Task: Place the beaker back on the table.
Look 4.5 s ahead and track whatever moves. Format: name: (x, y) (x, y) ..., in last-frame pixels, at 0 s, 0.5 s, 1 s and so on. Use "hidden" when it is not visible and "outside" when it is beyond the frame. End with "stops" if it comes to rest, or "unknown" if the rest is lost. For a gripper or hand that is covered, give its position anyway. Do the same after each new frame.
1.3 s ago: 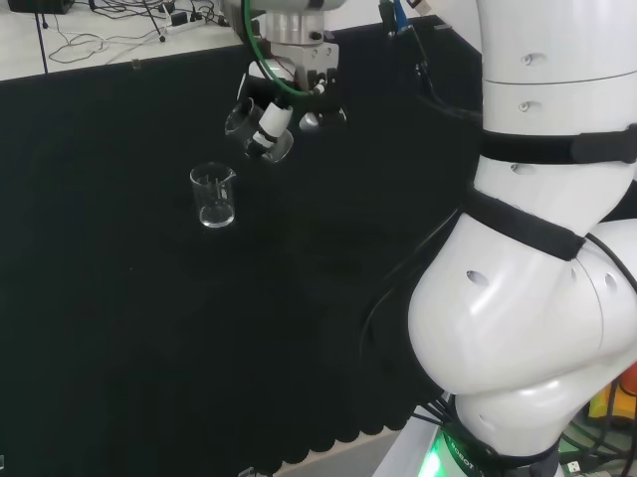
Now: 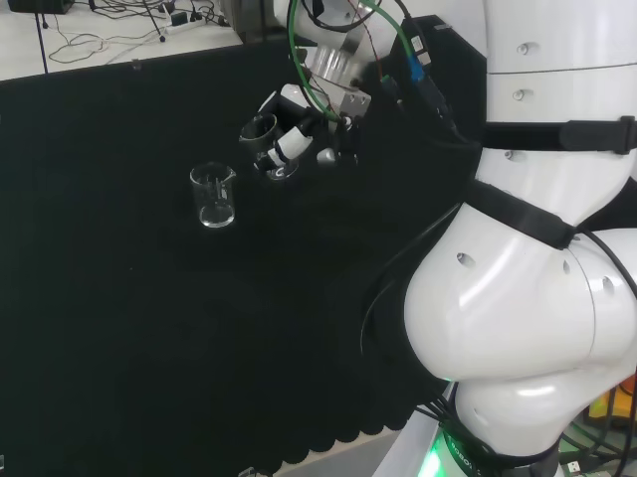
clear glass beaker: (270, 147) (267, 156) (265, 161) (266, 163) (268, 166) (271, 166) (275, 164) stops
robot's hand: (264, 152) (260, 162) (252, 163) (252, 164) (256, 165) (257, 167) (265, 163) (267, 158) (266, 140) (272, 113)

